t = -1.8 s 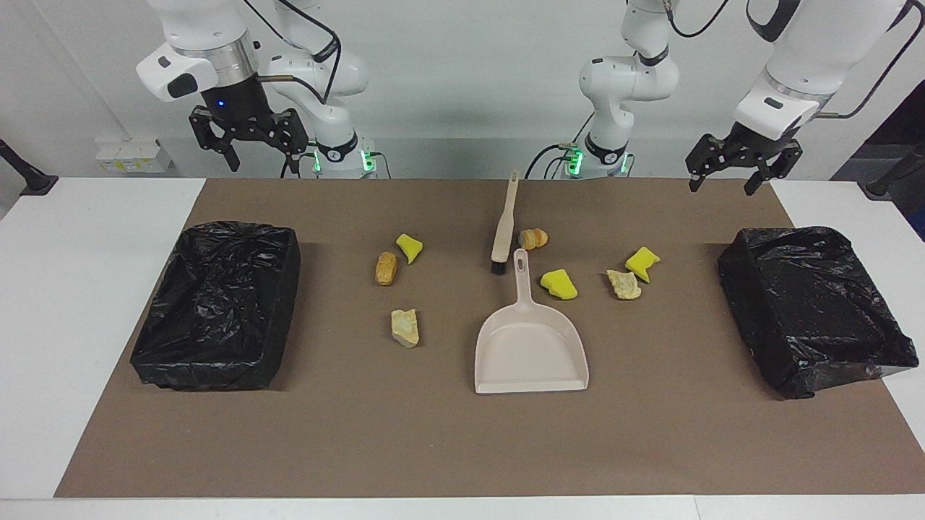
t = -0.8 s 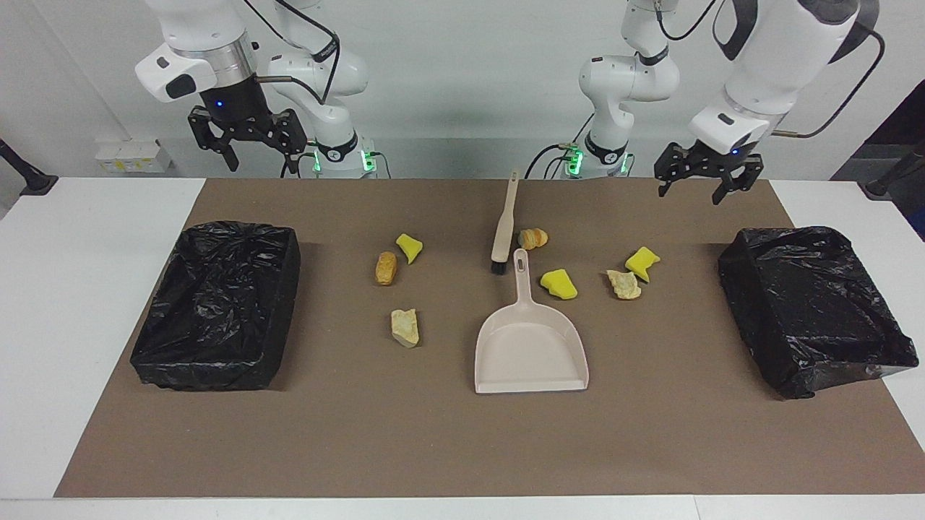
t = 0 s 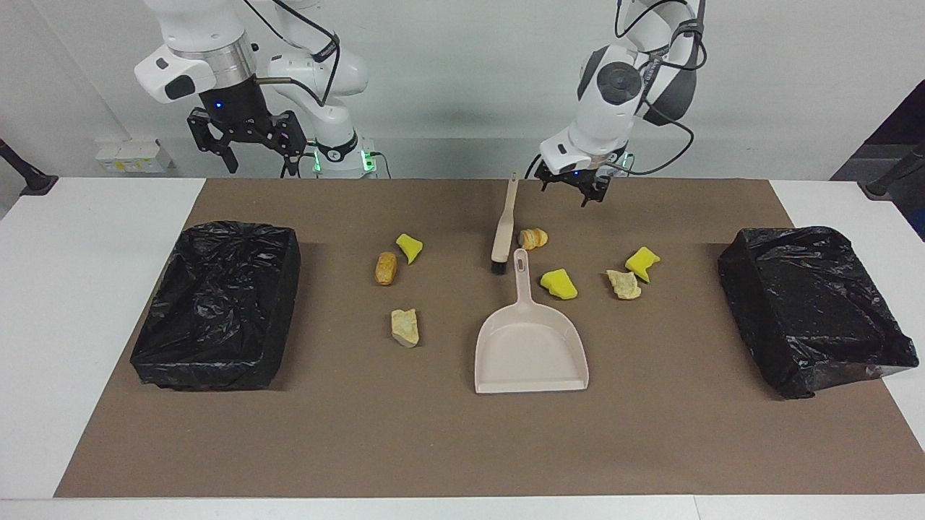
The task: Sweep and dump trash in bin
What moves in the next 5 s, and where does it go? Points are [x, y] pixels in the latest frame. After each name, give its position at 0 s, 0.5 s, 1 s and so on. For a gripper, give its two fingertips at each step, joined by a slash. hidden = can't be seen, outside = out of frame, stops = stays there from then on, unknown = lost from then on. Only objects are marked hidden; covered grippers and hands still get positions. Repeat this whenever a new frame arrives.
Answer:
beige hand brush: [504, 228] [504, 228] [501, 229] [508, 225] [540, 219] [594, 225] [655, 239] [691, 252] [655, 257] [636, 256] [664, 260]
yellow-green sponge piece: [642, 263] [642, 263] [642, 263] [642, 263] [642, 263] [642, 263] [642, 263] [639, 263] [627, 261] [608, 260] [610, 257]
pale bread chunk: [624, 285] [624, 285] [624, 285] [624, 285] [624, 285] [624, 285] [624, 285] [624, 285] [620, 285] [606, 285] [610, 282]
robot's left gripper: [546, 190]/[583, 204] [495, 192]/[527, 203] [496, 197]/[519, 204] [510, 201]/[519, 203] [540, 174]/[550, 176] [587, 189]/[598, 190] [659, 209]/[669, 208] [676, 223]/[686, 222] [641, 227]/[652, 228] [629, 222]/[639, 223] [654, 227]/[664, 227]
robot's right gripper: [236, 170]/[291, 172] [235, 171]/[290, 174] [234, 172]/[289, 174] [234, 172]/[289, 175] [234, 172]/[289, 175] [234, 173]/[289, 175] [234, 173]/[289, 175] [234, 173]/[289, 175] [280, 190]/[333, 192] [398, 226]/[446, 228] [475, 255]/[516, 254]

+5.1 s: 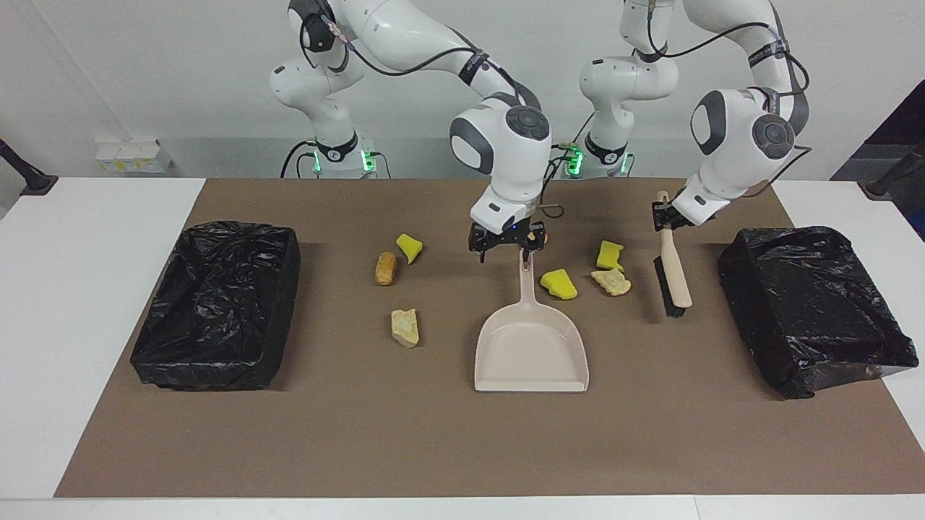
beige dustpan: [530, 338] [530, 338] [530, 337] [531, 332] [524, 323] [492, 290] [485, 270] [475, 265] stops
beige hand brush: [671, 261] [669, 266] [667, 265] [665, 262] [658, 256] [638, 239] [625, 240] [606, 255] [562, 260] [519, 247] [529, 224]
yellow sponge piece: [558, 283] [558, 283] [558, 283] [558, 283] [558, 283] [558, 283] [558, 283] [553, 283] [523, 276] [484, 261] [482, 262]
yellow-green sponge piece: [610, 256] [610, 256] [610, 256] [610, 256] [610, 256] [610, 256] [610, 256] [592, 266] [545, 268] [498, 246] [496, 245]
pale bread chunk: [611, 282] [611, 282] [611, 282] [611, 282] [611, 282] [611, 282] [610, 282] [593, 293] [541, 294] [507, 297] [533, 302]
robot's left gripper: [658, 229]/[668, 229] [656, 233]/[666, 234] [655, 233]/[665, 233] [655, 233]/[665, 233] [644, 225]/[655, 224] [615, 208]/[625, 205] [598, 214]/[607, 210] [585, 228]/[594, 226] [559, 233]/[568, 233] [507, 211]/[517, 213] [508, 197]/[517, 194]
robot's right gripper: [483, 261]/[522, 260] [499, 271]/[533, 269] [507, 273]/[539, 270] [516, 275]/[529, 274] [502, 255]/[517, 254] [446, 222]/[458, 218] [430, 221]/[438, 214] [416, 225]/[422, 217] [413, 228]/[417, 218] [413, 229]/[416, 220] [417, 234]/[421, 225]

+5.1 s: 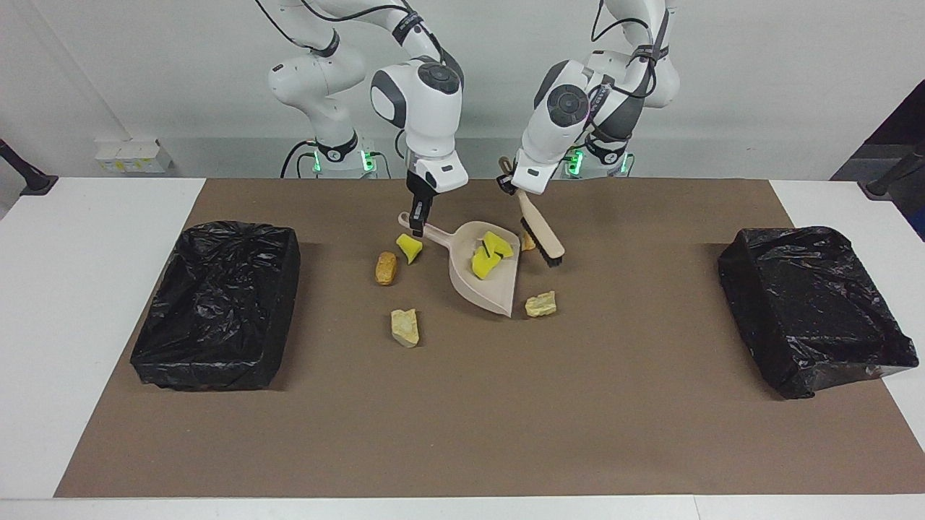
beige dustpan: [476, 263] [471, 263] [472, 266] [474, 267] [475, 269] [469, 275] [467, 281] [474, 292] [479, 298] stops
beige hand brush: [533, 220] [539, 201] [532, 219] [556, 251] [544, 257] [522, 252] [521, 248] [553, 266] [534, 272] [535, 274] [569, 265]
yellow sponge piece: [483, 263] [478, 263] [476, 266] [480, 267] [481, 269] [474, 274] [471, 280] [476, 291] [475, 296] [469, 296] [464, 300]
yellow-green sponge piece: [497, 246] [489, 243] [483, 244] [487, 246] [488, 249] [483, 253] [476, 259] [481, 271] [484, 276] [479, 276] [475, 280]
pale bread chunk: [541, 303] [546, 303] [546, 303] [545, 304] [538, 311] [534, 315] [533, 315] [533, 315] [507, 302] [501, 302] [495, 304]
golden croissant piece: [532, 238] [531, 239] [528, 244] [527, 262] [524, 263] [512, 258] [499, 256] [501, 266] [504, 271] stops
robot's left gripper: [510, 193]/[519, 190] [508, 178]/[516, 173] [501, 204]/[508, 199] [526, 235]/[534, 230] [525, 231]/[534, 230] [512, 219]/[521, 219] [497, 204]/[507, 205] [557, 236]/[567, 236] [533, 240]/[543, 242] [535, 242]/[545, 244] [563, 238]/[573, 238]
robot's right gripper: [418, 236]/[421, 226] [409, 246]/[410, 236] [409, 259]/[408, 249] [412, 261]/[412, 250] [414, 261]/[414, 251] [407, 265]/[408, 254] [403, 272]/[405, 260] [409, 283]/[411, 271] [415, 291]/[417, 279] stops

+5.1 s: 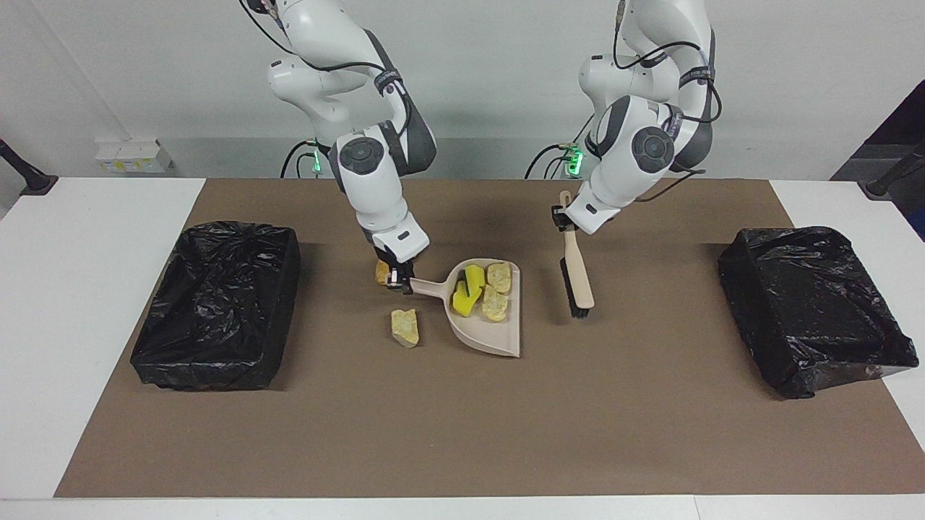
beige dustpan: [476, 303] [409, 289] [321, 287] [232, 286] [190, 281] [187, 279] [190, 274] [193, 268] [175, 253] [197, 249] [282, 272]
beige hand brush: [575, 263] [536, 231] [524, 225] [512, 220] stops
yellow sponge piece: [462, 300] [398, 288] [309, 285] [219, 282] [177, 274] [175, 272] [196, 273] [220, 276] stops
yellow-green sponge piece: [474, 280] [411, 263] [326, 260] [241, 257] [203, 255] [199, 254] [224, 257] [254, 259] [267, 253] [267, 253] hidden
pale bread chunk: [494, 305] [430, 289] [342, 288] [254, 287] [214, 284] [217, 283] [228, 290] [241, 298] [240, 299] [240, 298] hidden
golden croissant piece: [499, 276] [442, 260] [360, 261] [277, 261] [239, 260] [235, 259] [249, 268] [265, 280] [269, 280] [269, 280] hidden
robot's left gripper: [561, 230]/[571, 230] [522, 199]/[532, 199] [501, 187]/[511, 186] [496, 191]/[513, 189] [518, 218]/[552, 215] [588, 251]/[625, 250] [662, 226]/[707, 227] [666, 223]/[712, 224] [664, 222]/[710, 223] [670, 217]/[718, 220] [700, 225]/[749, 227]
robot's right gripper: [408, 293]/[410, 281] [333, 283]/[337, 270] [197, 267]/[205, 254] [141, 261]/[151, 249] [97, 247]/[108, 235] [93, 245]/[103, 233] [119, 245]/[128, 233] [135, 222]/[145, 209] [111, 190]/[122, 178] [134, 182]/[146, 171] [226, 202]/[240, 194]

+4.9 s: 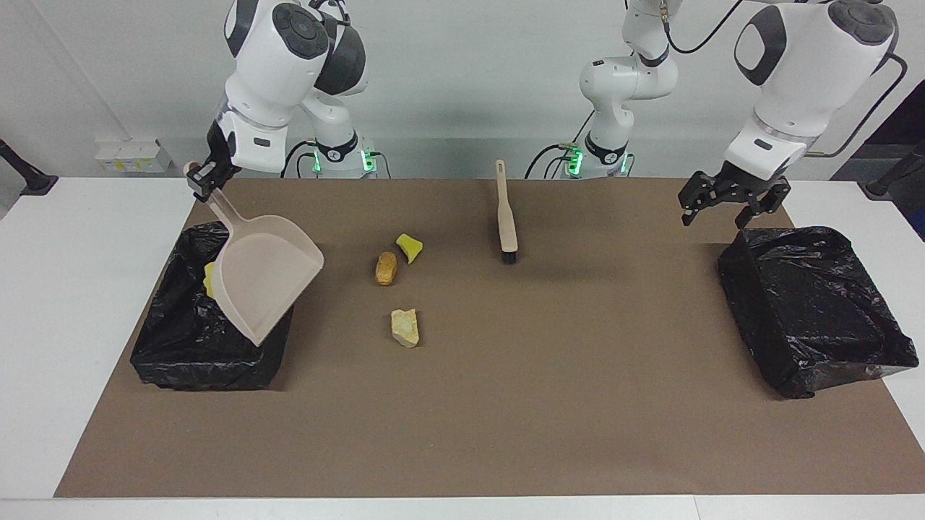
beige dustpan: [260, 266] [351, 290] [434, 311] [497, 324] [530, 327] stops
robot's left gripper: [689, 222]/[738, 224] [704, 227]/[754, 230] [704, 227]/[754, 230] [700, 227]/[749, 230] [696, 232]/[745, 236] [691, 235]/[741, 240] [675, 247]/[724, 253] [634, 275]/[680, 284] [549, 275]/[591, 281] [499, 267]/[536, 270] [505, 269]/[522, 270]
robot's right gripper: [203, 198]/[215, 189] [305, 212]/[321, 207] [428, 225]/[445, 225] [492, 247]/[508, 247] [517, 259]/[530, 259] [509, 265]/[522, 264] [506, 263]/[522, 262] [435, 236]/[472, 237] [328, 208]/[378, 214] [303, 168]/[354, 175] [288, 169]/[341, 175]

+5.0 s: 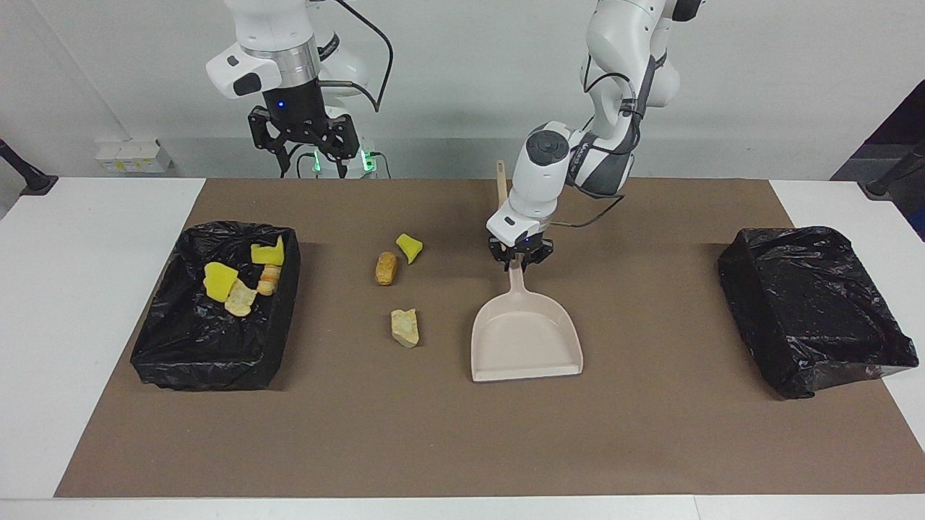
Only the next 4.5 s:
beige dustpan: [526, 329] [554, 351] [595, 377] [597, 384] [597, 389] [594, 393] [593, 393] [611, 397] [643, 394] [638, 391]
robot's left gripper: [505, 269]/[521, 271] [528, 281]/[542, 282] [586, 307]/[601, 308] [602, 314]/[617, 316] [595, 317]/[609, 320] [590, 320]/[613, 325] [594, 322]/[608, 325] [619, 322]/[634, 327] [661, 318]/[676, 325] [664, 319]/[678, 326]
robot's right gripper: [288, 169]/[341, 175] [288, 169]/[341, 175] [289, 169]/[341, 175] [303, 165]/[354, 169] [349, 153]/[397, 155] [419, 157]/[462, 160] [448, 161]/[486, 163] [475, 167]/[510, 167] [484, 179]/[517, 179] [483, 184]/[512, 183]

